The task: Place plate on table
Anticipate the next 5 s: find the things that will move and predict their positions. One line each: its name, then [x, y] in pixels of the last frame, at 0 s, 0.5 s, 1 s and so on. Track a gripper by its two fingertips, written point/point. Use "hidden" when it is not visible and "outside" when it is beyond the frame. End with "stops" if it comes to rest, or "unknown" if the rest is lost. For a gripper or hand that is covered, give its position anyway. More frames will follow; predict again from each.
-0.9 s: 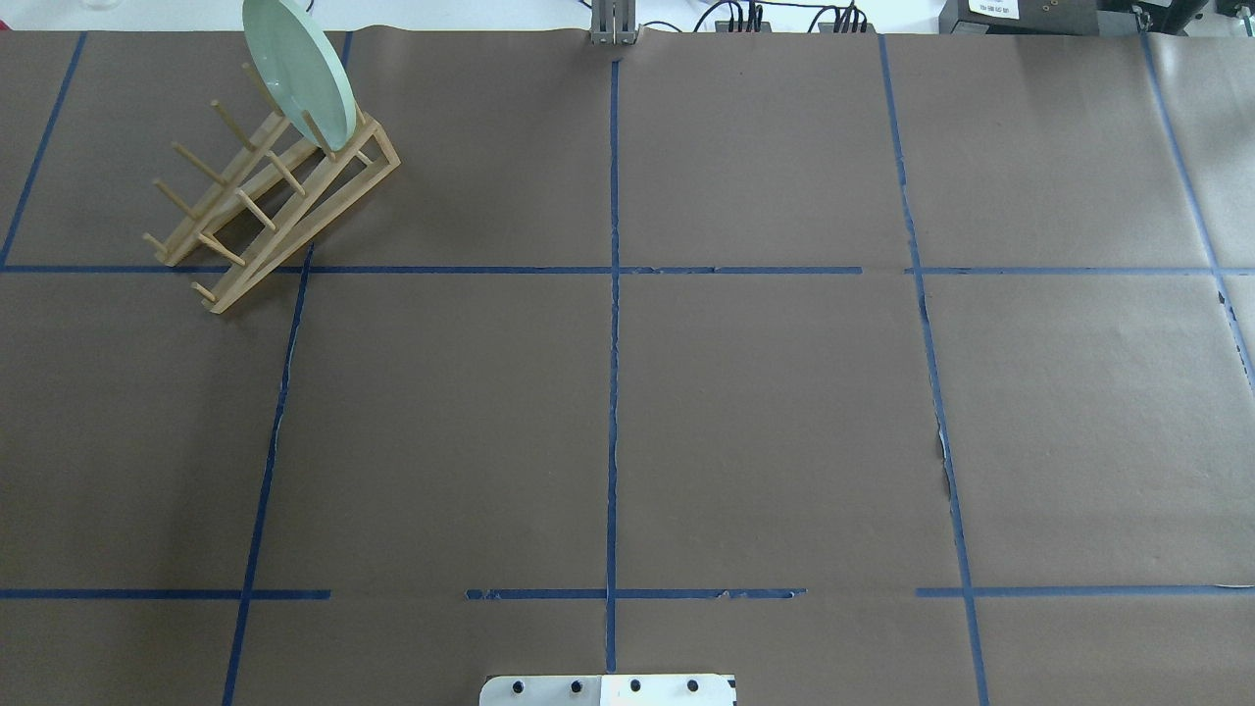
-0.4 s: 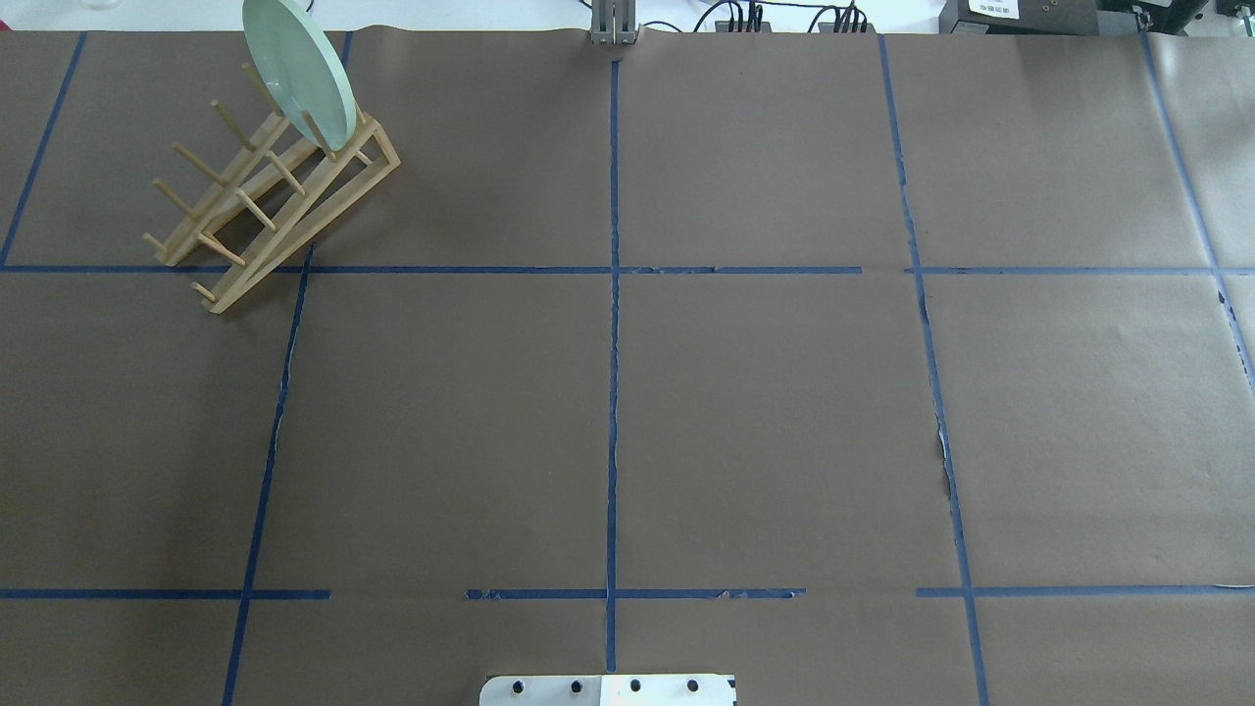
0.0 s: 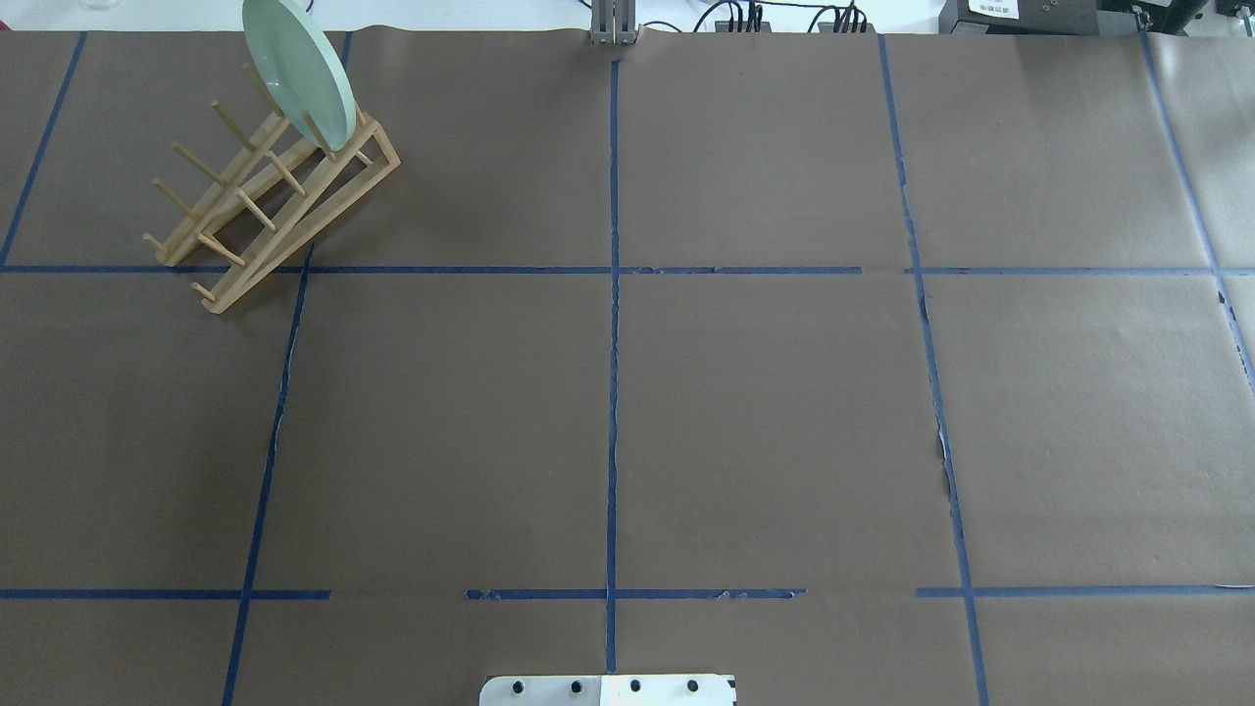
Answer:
pale green plate: [300, 67] [300, 67] [300, 67] [300, 67] [300, 67] [300, 67] [298, 53] [293, 15] [320, 82] [347, 169] [374, 266]
black robot gripper: outside outside [82, 51]/[31, 100] [138, 44]/[92, 85] [204, 35]/[164, 68] [270, 26]/[236, 51] [276, 4]/[255, 18] outside [335, 8]/[326, 16] [369, 86]/[359, 94] [420, 203]/[408, 211]

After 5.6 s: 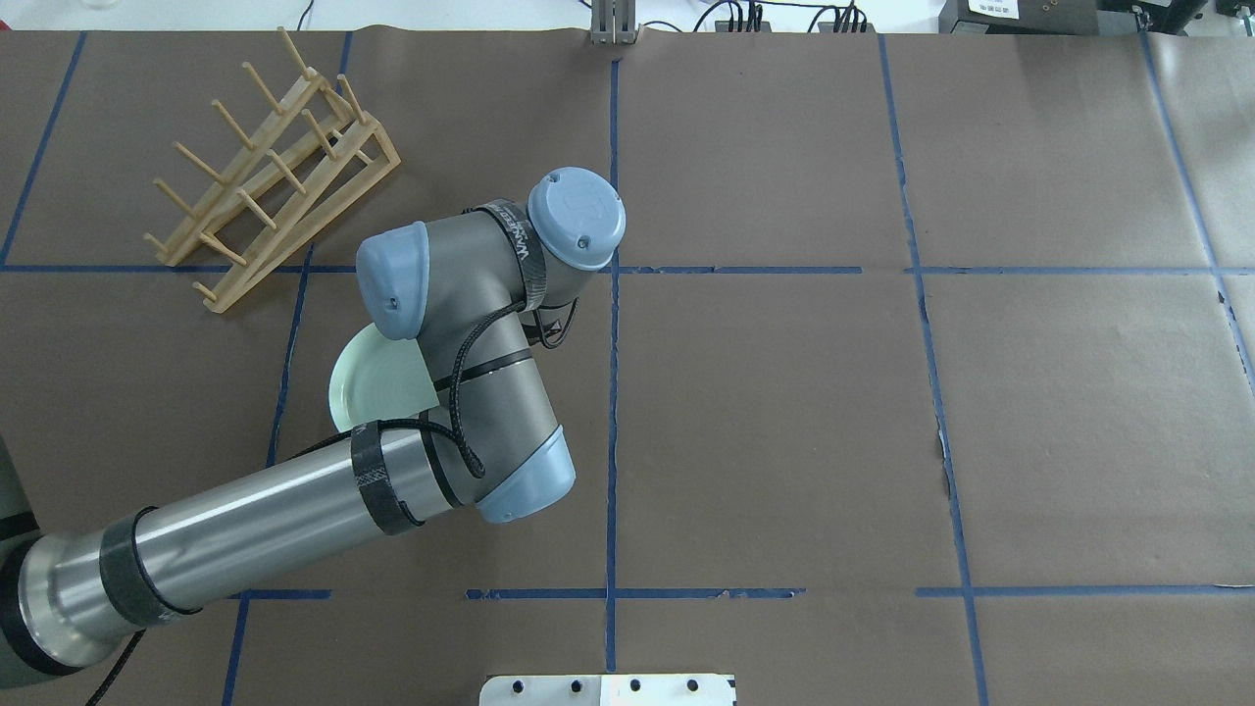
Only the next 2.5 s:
black robot gripper: [484, 353]/[471, 361] [475, 290]/[418, 298] [417, 226]/[331, 235] [20, 155]/[0, 173] outside outside

